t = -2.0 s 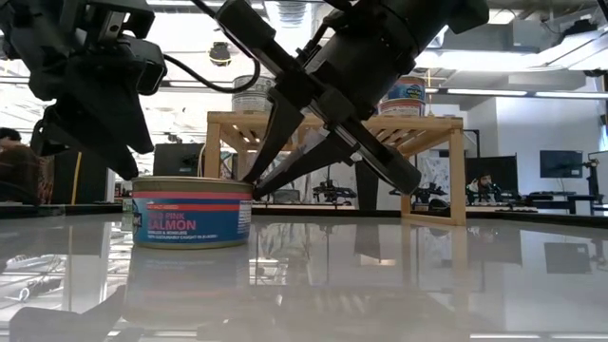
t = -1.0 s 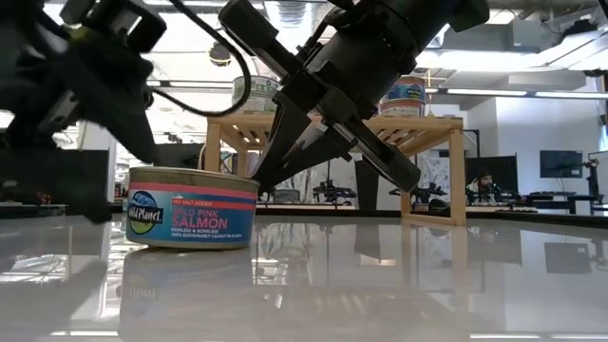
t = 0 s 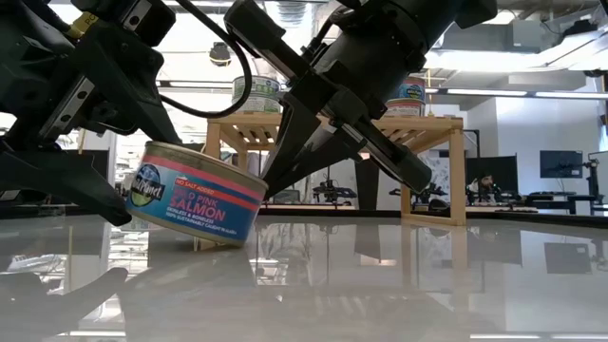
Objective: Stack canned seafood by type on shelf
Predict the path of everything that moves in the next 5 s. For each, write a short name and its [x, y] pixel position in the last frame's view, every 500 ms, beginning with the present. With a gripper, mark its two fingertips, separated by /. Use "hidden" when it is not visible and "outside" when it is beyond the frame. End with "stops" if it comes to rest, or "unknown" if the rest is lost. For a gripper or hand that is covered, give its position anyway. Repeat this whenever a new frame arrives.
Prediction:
blue and pink salmon can: [196, 195] [196, 189] [193, 188] [200, 191] [231, 194] [253, 169] [313, 48] [325, 41] [338, 34] [344, 65] [344, 82]
left gripper: [179, 148]/[126, 221] [192, 147]/[143, 219] [199, 155]/[155, 209] [207, 157]/[163, 205] [231, 161]/[186, 197] [248, 139]/[216, 173] [276, 16]/[283, 74] [298, 16]/[303, 62] [320, 15]/[322, 51] [332, 46]/[330, 78] [337, 66]/[330, 94]
right gripper: [260, 186]/[263, 199] [260, 190]/[263, 202] [257, 188]/[260, 202] [261, 179]/[270, 192] [325, 149]/[332, 157] [443, 168]/[452, 172] [533, 191]/[545, 196] [506, 191]/[517, 194] [479, 190]/[488, 192] [463, 189]/[472, 193] [457, 189]/[466, 194]

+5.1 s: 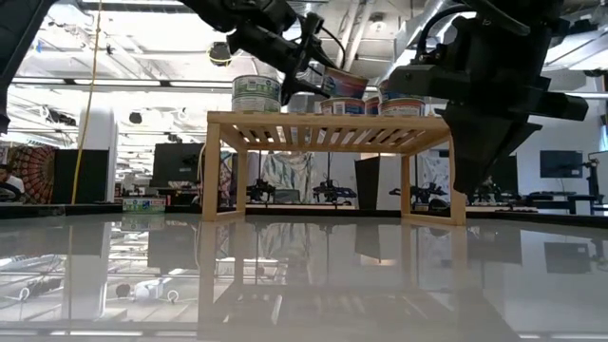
left gripper: [338, 69]/[330, 96] [337, 69]/[330, 96] [337, 69]/[328, 98] [343, 69]/[324, 101] [346, 66]/[329, 98] [345, 67]/[325, 97] [333, 45]/[314, 74] [291, 13]/[278, 49] [231, 17]/[226, 67] [161, 62]/[180, 114] [144, 111]/[172, 143]
right gripper: [456, 189]/[465, 194] [459, 190]/[467, 195] [458, 190]/[466, 195] [458, 190]/[466, 195] [456, 189]/[465, 194] [457, 189]/[466, 194] [464, 190]/[473, 194] [477, 191]/[488, 194] [492, 192]/[505, 196] [428, 32]/[434, 35] [378, 26]/[383, 28]

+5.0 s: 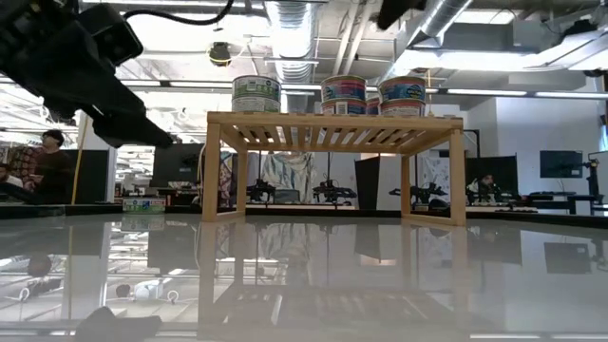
blue and pink salmon can: [344, 89] [344, 90] [338, 94] [332, 98] [327, 101] stops
blue and pink salmon can: [344, 109] [344, 109] [338, 113] [332, 116] [328, 119] hidden hidden hidden hidden hidden hidden
left gripper: [144, 111]/[172, 143] [154, 77]/[177, 121] [159, 78]/[178, 119] [165, 79]/[179, 118] [169, 79]/[180, 117] [172, 74]/[179, 118] [181, 40]/[181, 79] [182, 0]/[184, 13] [220, 14]/[211, 27] [234, 84]/[223, 90] [227, 108]/[216, 112]
right gripper: [378, 26]/[383, 28] [341, 86]/[345, 88] [337, 91]/[341, 93] [334, 96]/[337, 98] [330, 99]/[334, 101] [330, 95]/[333, 96] [342, 66]/[345, 68] [343, 62]/[347, 64] [339, 64]/[344, 67] [349, 85]/[354, 87] [356, 90]/[361, 91]

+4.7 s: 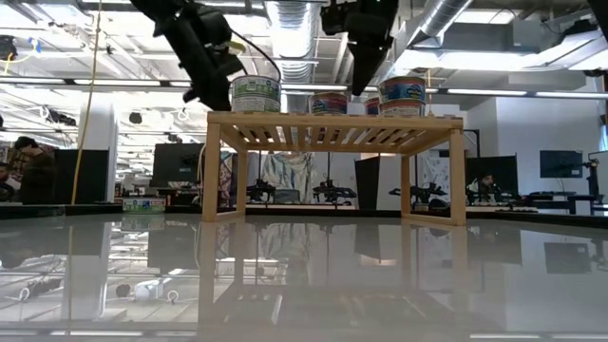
left gripper: [240, 112]/[228, 116] [218, 106]/[209, 109] [196, 100]/[189, 102] [181, 98]/[177, 101] [178, 105]/[174, 107] [192, 91]/[188, 98] [193, 85]/[183, 96] [157, 110]/[135, 123] [120, 135]/[87, 150] [110, 140]/[76, 156] [106, 140]/[76, 156]
right gripper: [353, 94]/[358, 95] [357, 87]/[363, 88] [361, 79]/[367, 80] [383, 66]/[389, 68] [430, 45]/[438, 46] outside outside outside [520, 51]/[527, 60] [514, 48]/[522, 57] [504, 46]/[512, 56]

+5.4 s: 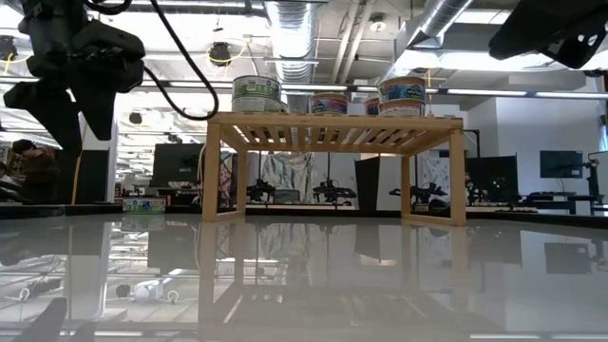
green and white seafood can: hidden hidden hidden hidden hidden hidden hidden [84, 218] [237, 222] stops
left gripper: [105, 140]/[77, 156] [105, 140]/[78, 156] [85, 154]/[55, 168] [78, 157]/[66, 165] [53, 166]/[47, 172] [23, 177]/[21, 182] [14, 187]/[13, 191] [102, 173]/[93, 175] [224, 90]/[217, 93] [235, 87]/[229, 92] [207, 99]/[200, 109]
right gripper: [489, 49]/[497, 59] [489, 49]/[497, 59] [487, 50]/[495, 60] [483, 50]/[490, 60] [479, 53]/[485, 63] [474, 57]/[481, 66] [473, 59]/[480, 69] [485, 56]/[492, 66] [490, 60]/[498, 69] [516, 70]/[525, 80] [519, 66]/[527, 78]

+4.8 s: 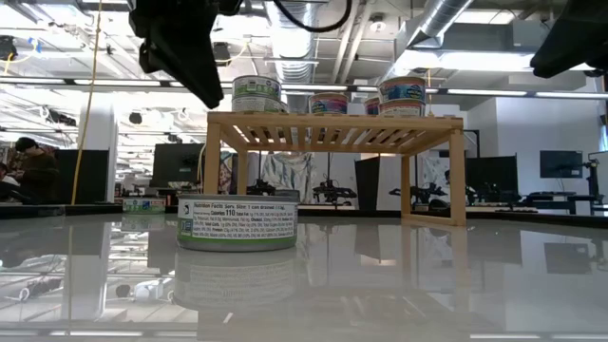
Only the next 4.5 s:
green and white seafood can: [237, 222] [237, 222] [237, 222] [237, 222] [237, 222] [237, 222] [230, 222] [223, 222] stops
left gripper: [219, 101]/[212, 107] [188, 96]/[183, 111] [189, 77]/[186, 107] [198, 93]/[187, 140] [201, 98]/[187, 149] [205, 100]/[190, 149] [207, 103]/[192, 151] [195, 112]/[181, 158] [166, 132]/[155, 171] [137, 152]/[129, 185]
right gripper: [531, 65]/[540, 77] [501, 68]/[509, 79] [406, 86]/[418, 101] [312, 137]/[335, 174] [290, 162]/[314, 197] [284, 174]/[306, 203] [281, 184]/[303, 210] stops

